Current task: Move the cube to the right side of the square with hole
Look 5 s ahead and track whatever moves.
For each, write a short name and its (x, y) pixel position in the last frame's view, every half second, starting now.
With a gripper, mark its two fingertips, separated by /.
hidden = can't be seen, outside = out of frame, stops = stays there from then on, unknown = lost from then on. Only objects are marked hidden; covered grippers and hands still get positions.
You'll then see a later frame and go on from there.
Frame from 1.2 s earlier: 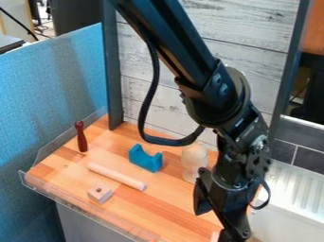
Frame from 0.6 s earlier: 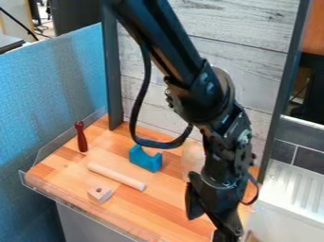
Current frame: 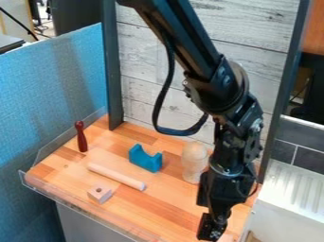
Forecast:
plain wooden cube: (223, 240) (223, 240) hidden hidden hidden hidden (177, 222) (144, 203) (139, 198) (145, 204) (146, 205)
black robot gripper: (202, 205)/(204, 239) (219, 212)/(207, 239) outside outside outside outside (171, 221)/(181, 234) (133, 204)/(153, 215) (127, 200)/(148, 208) (132, 204)/(154, 217) (132, 206)/(157, 224)

